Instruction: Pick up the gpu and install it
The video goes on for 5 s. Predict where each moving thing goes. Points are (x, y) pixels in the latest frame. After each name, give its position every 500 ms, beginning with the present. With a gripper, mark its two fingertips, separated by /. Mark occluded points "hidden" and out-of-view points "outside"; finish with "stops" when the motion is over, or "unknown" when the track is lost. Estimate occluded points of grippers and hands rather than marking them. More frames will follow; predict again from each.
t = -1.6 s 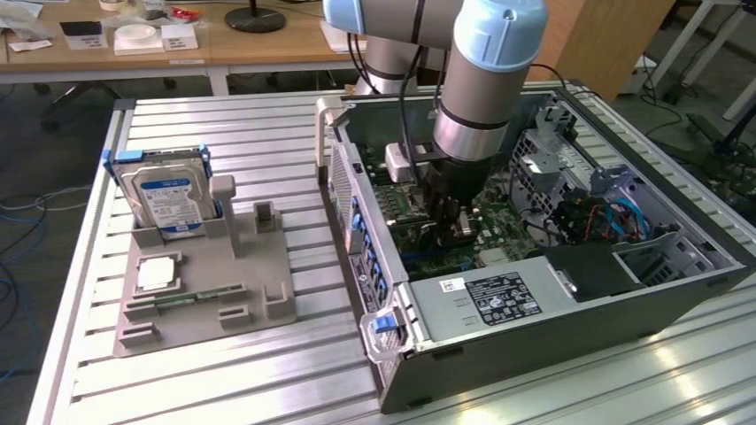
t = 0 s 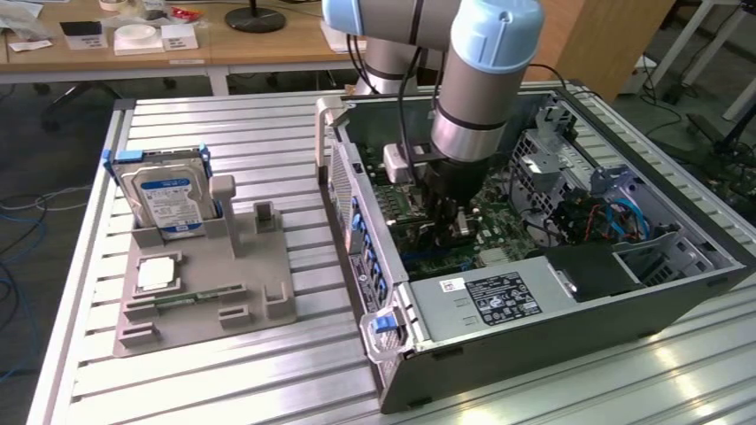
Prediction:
gripper: (431, 239)/(435, 249) (431, 240)/(435, 250) (430, 241)/(434, 251) (429, 244)/(433, 254) (429, 245)/(433, 255) (416, 224)/(434, 270) stops

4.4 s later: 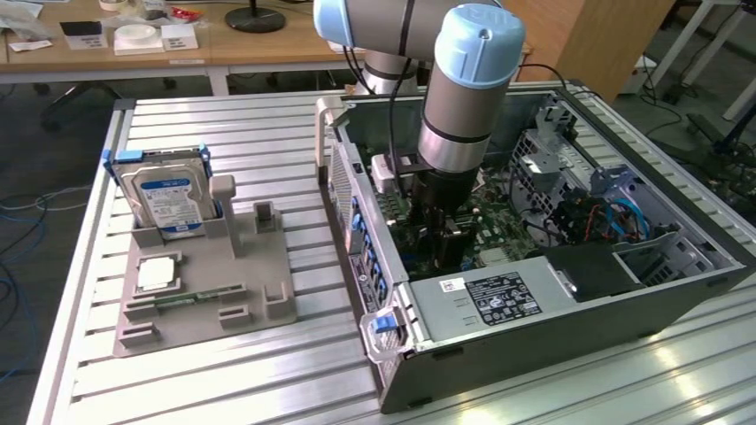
gripper: (416, 224)/(434, 270) (416, 224)/(434, 269) (418, 217)/(436, 262) (418, 214)/(437, 260) (418, 214)/(437, 260) (419, 211)/(438, 257) (421, 202)/(441, 248) (422, 200)/(442, 245) (424, 209)/(438, 242) (425, 214)/(436, 238) (428, 222)/(432, 233)

